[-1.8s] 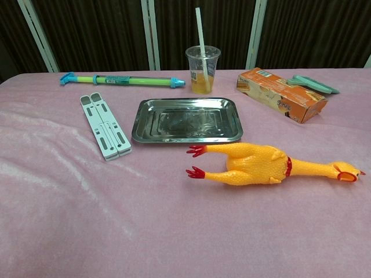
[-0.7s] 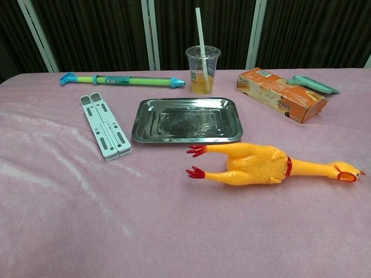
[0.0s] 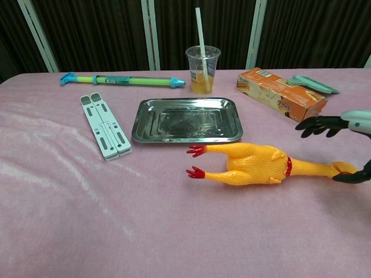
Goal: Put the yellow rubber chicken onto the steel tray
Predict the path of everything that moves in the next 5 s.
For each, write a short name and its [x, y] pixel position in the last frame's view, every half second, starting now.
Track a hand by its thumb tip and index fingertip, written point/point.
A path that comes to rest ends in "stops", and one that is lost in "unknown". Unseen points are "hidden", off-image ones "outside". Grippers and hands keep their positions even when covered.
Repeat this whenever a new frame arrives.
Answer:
yellow rubber chicken: [269, 166] [269, 166] [269, 169] [271, 168] [270, 157] [254, 144] [242, 123] [236, 112] stops
left robot hand: outside outside outside outside outside [48, 108]/[94, 50] [124, 123]/[167, 64] [176, 133]/[208, 73] [204, 128]/[227, 82] [215, 122]/[230, 87] [217, 120]/[227, 87]
right robot hand: [333, 178]/[296, 129] [315, 179]/[289, 151] [307, 179]/[291, 158] [306, 175]/[296, 159] [310, 163]/[300, 147] [297, 146]/[287, 131] [286, 122]/[278, 108] [282, 110]/[275, 96] [282, 110]/[275, 95] [283, 109]/[276, 95] [285, 108]/[278, 94]

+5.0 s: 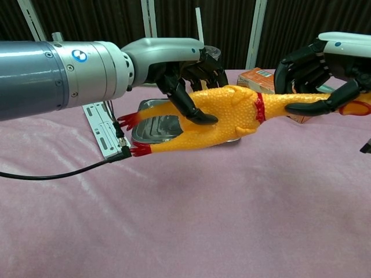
yellow rubber chicken: [235, 113] [236, 113] [237, 113] [238, 112] [241, 112] [253, 108] [231, 96] [211, 90] [198, 99] [194, 106] [194, 116]
left robot hand: [217, 120]/[227, 87] [214, 128]/[229, 88] [214, 129]/[229, 88] [219, 124]/[230, 87] [214, 130]/[232, 65] [194, 107]/[212, 36] [112, 86]/[106, 16] [47, 70]/[24, 3] [43, 80]/[38, 12] [44, 87]/[61, 6] [40, 86]/[56, 6]
right robot hand: [285, 108]/[278, 94] [285, 108]/[279, 95] [285, 109]/[280, 95] [287, 109]/[281, 95] [289, 108]/[284, 95] [297, 107]/[293, 93] [268, 96]/[266, 85] [240, 89]/[241, 80] [221, 98]/[223, 90] [218, 104]/[219, 90] [228, 106]/[222, 68]

